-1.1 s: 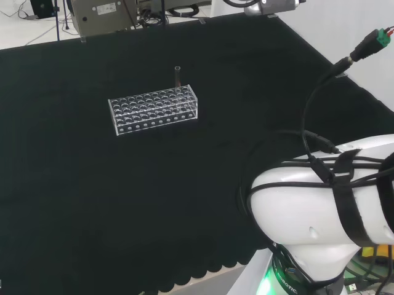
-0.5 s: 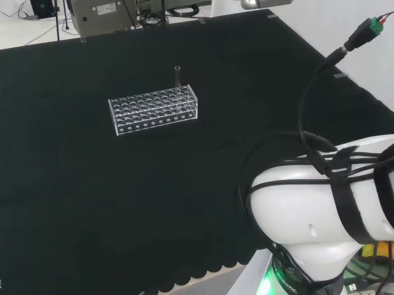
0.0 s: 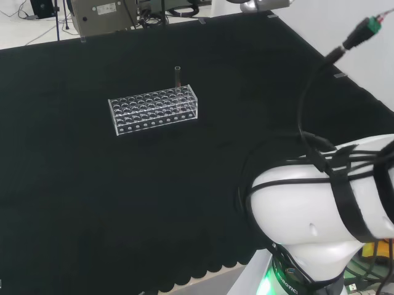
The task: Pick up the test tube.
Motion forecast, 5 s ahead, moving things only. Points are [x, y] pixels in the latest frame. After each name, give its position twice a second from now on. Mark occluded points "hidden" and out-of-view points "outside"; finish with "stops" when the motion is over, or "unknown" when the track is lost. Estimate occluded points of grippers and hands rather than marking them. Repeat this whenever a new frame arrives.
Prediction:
robot's hand: outside outside outside [166, 5] [164, 23] [167, 42] [172, 59] [171, 66] [172, 73] [170, 75] [166, 75]

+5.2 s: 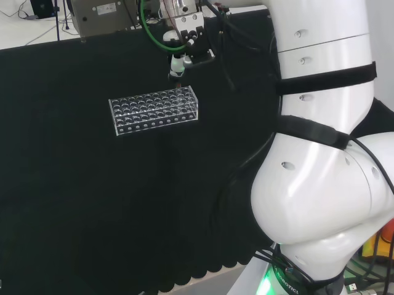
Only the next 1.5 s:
clear test tube: [179, 85] [176, 81] [177, 77] [178, 68]
robot's hand: [167, 75] [170, 68] [171, 64] [172, 53]

